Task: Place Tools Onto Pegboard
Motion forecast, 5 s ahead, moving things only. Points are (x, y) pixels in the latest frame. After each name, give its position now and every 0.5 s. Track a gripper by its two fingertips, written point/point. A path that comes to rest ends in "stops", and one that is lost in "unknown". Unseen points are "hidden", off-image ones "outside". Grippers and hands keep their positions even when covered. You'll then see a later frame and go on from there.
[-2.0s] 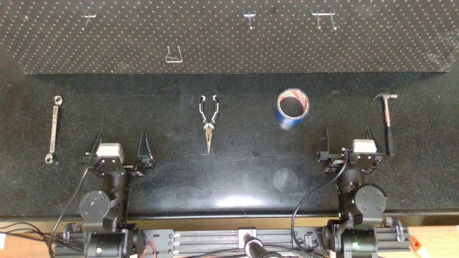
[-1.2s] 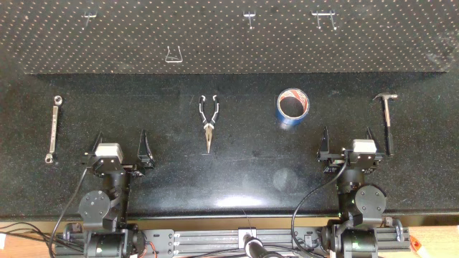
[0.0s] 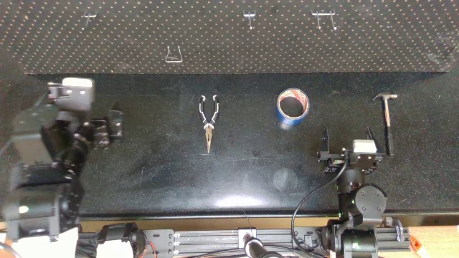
robot's left gripper: (70, 94)/(119, 97) (17, 154)/(66, 147) (16, 171)/(58, 162) (5, 160)/(45, 150) (2, 158)/(40, 155) (14, 142)/(49, 142) (29, 121)/(63, 124) (35, 121)/(67, 121) (37, 123)/(69, 123) (39, 120)/(72, 121) (50, 119)/(65, 119)

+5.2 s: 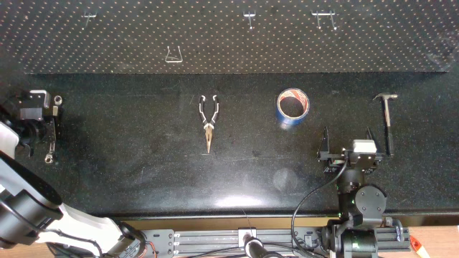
silver box-end wrench: (54, 130) (54, 130) (54, 130) (53, 130) (53, 130) (54, 131) (55, 133) (40, 126) (27, 108) (66, 100) (83, 89)
robot's left gripper: (51, 119)/(63, 119) (52, 119)/(60, 119) (53, 119)/(59, 119) (54, 119)/(58, 119) (55, 120)/(57, 119) (55, 119)/(57, 119) (56, 120)/(57, 120) (45, 116)/(46, 116) (22, 99)/(24, 99) (73, 90)/(75, 90) (90, 83)/(92, 83)

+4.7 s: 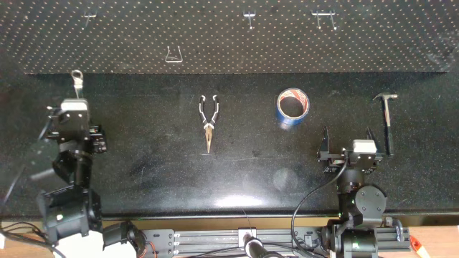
silver box-end wrench: (81, 105) (85, 78) (87, 75) (83, 65) (93, 60) (93, 55) (90, 55) (93, 57) (94, 52) (103, 41) (103, 41)
robot's left gripper: (86, 99)/(88, 99) (88, 70)/(90, 71) (92, 68)/(94, 68) (90, 60)/(92, 60) (103, 54)/(104, 55) (97, 50)/(98, 50) (94, 52)/(96, 52) (98, 56)/(99, 56) (99, 49)/(100, 49) (87, 46)/(112, 46) (72, 65)/(115, 65)

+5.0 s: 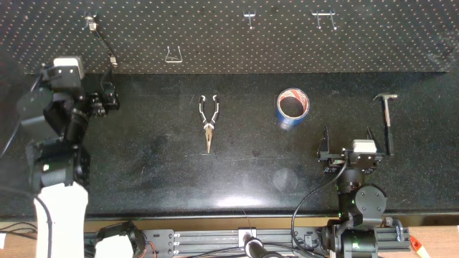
robot's left gripper: (72, 65)/(115, 65) (82, 91)/(123, 90) (77, 80)/(121, 80) (161, 96)/(198, 91) (182, 112)/(218, 108) (196, 99)/(229, 99) (196, 99)/(228, 97) (203, 111)/(235, 111) (198, 109)/(230, 109) stops

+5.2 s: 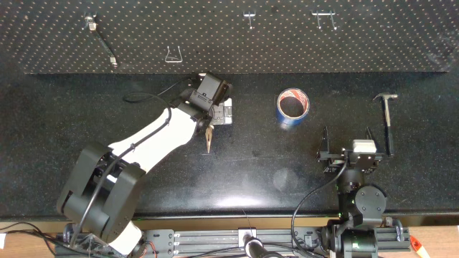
needle-nose pliers: (209, 122) (209, 122) (209, 122) (209, 122) (209, 122) (209, 121) (209, 121) (208, 123) (208, 123) (204, 113) hidden
robot's left gripper: (200, 107)/(232, 106) (200, 107)/(232, 106) (200, 106)/(231, 106) (202, 106)/(228, 106) (205, 106)/(225, 106) (206, 107)/(224, 105) (206, 107)/(224, 105) (205, 109)/(223, 107) (205, 109)/(222, 108) (201, 96)/(220, 94) (157, 35)/(181, 37)

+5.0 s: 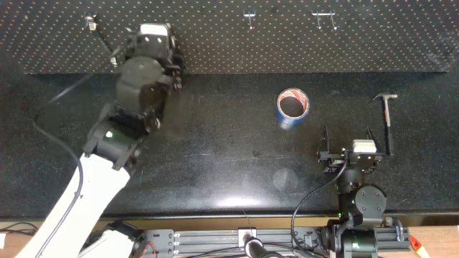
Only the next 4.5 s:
needle-nose pliers: hidden hidden (161, 30) (161, 33) (164, 31) (168, 34) (168, 34) hidden hidden (174, 53)
robot's left gripper: (157, 35)/(181, 37) (163, 6)/(186, 8) (155, 14)/(178, 15) (155, 15)/(178, 15) (160, 14)/(182, 14) (163, 18)/(184, 18) (163, 18)/(185, 18) (158, 24)/(193, 24) (126, 44)/(170, 44) (71, 108)/(117, 103)

